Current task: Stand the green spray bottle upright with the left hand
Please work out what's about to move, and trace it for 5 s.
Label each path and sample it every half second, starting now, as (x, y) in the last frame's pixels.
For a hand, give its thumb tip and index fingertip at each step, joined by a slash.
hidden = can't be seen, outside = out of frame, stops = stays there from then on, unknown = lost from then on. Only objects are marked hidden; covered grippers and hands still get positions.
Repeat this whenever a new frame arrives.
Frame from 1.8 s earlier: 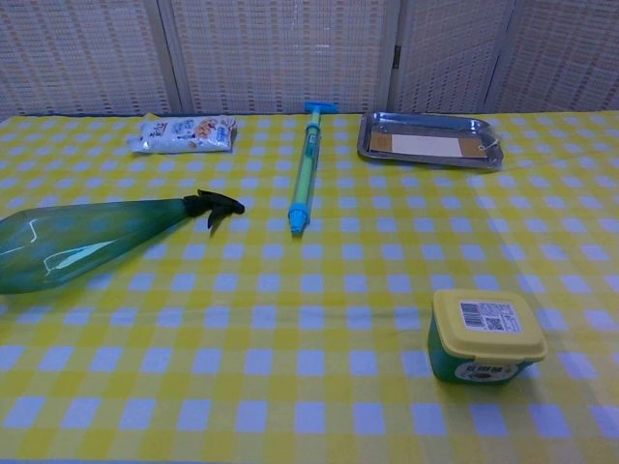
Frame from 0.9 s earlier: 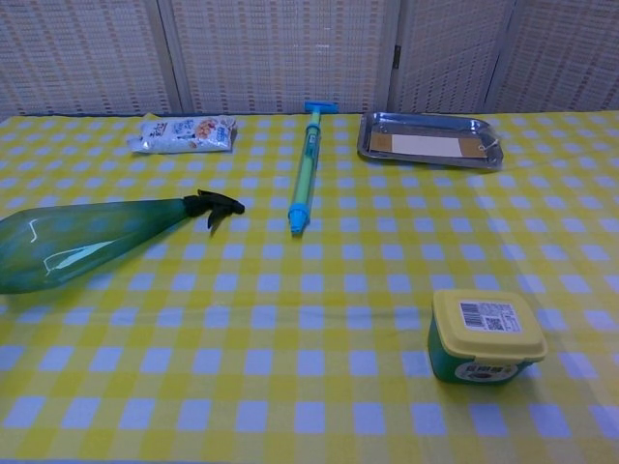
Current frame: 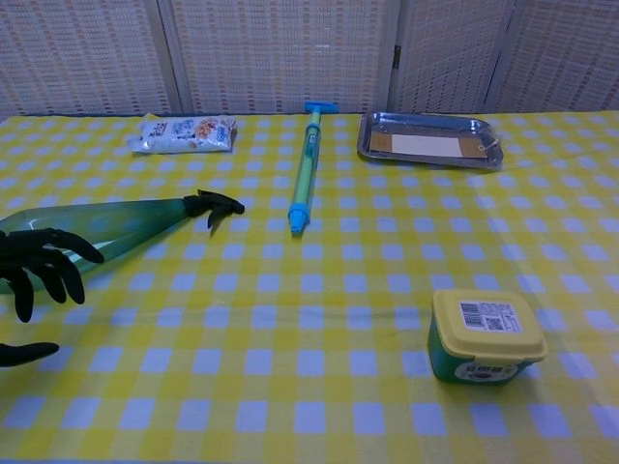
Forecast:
green spray bottle: (95, 236) (92, 228) (89, 222) (87, 218) stops
left robot hand: (57, 347)/(102, 259) (46, 309)/(80, 239) (28, 266)/(54, 204) (19, 215)/(36, 156) (51, 173)/(57, 123) (116, 174)/(118, 142) (166, 194)/(172, 160) (180, 205)/(187, 176) (172, 211)/(179, 190) (164, 216)/(169, 196) (163, 215)/(167, 195)

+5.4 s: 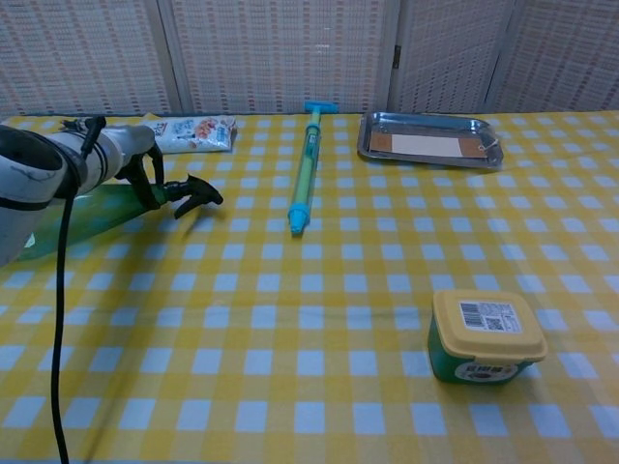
green spray bottle: (83, 214) (85, 172) (66, 132) (45, 109) (37, 139) (31, 142) (28, 144) (21, 158) (16, 166) stops
left robot hand: (156, 207)/(160, 188) (132, 140)/(140, 117) (79, 79)/(81, 51) (29, 41)/(24, 10) (14, 74)/(10, 44) (7, 77)/(4, 47) (4, 76)/(3, 47) outside outside outside outside

